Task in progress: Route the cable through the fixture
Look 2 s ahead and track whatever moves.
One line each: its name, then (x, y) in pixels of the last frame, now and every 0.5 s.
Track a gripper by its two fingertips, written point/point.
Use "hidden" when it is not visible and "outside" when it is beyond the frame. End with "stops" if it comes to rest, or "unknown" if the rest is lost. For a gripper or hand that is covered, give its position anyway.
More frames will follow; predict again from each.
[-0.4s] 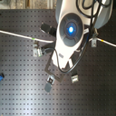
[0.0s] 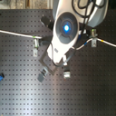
white cable with colored markers: (58, 40) (58, 35) (59, 31) stops
robot's right gripper: (63, 43)/(64, 42) (62, 37)/(62, 37) (62, 31)/(63, 30) (62, 30)/(62, 29) (61, 30)/(62, 29)

